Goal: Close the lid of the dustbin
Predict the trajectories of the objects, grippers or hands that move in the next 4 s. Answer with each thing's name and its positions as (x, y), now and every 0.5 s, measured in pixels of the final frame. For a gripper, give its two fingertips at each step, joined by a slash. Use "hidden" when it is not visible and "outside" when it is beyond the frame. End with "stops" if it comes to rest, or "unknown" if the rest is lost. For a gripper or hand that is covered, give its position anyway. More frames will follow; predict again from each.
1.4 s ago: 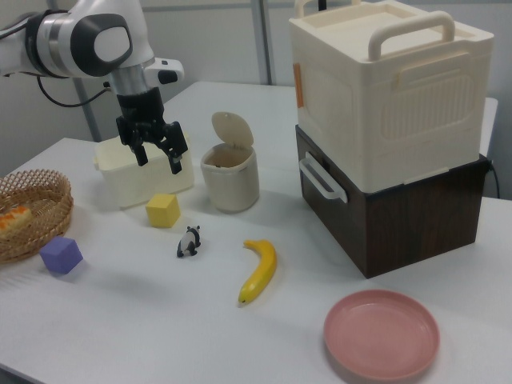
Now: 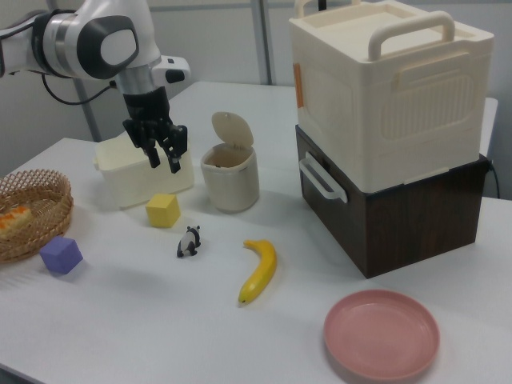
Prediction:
beige dustbin lid: (233, 130) (233, 130) (233, 130) (233, 130) (232, 131) (228, 138) (225, 144) (224, 150) (224, 155)
gripper: (178, 170)/(158, 165) (183, 139)/(182, 139) (212, 109)/(212, 109) (231, 89)/(230, 88) (231, 105)/(231, 105) (232, 118)/(232, 118) (226, 149)/(226, 149) (221, 155)/(221, 155) (210, 150)/(204, 148)

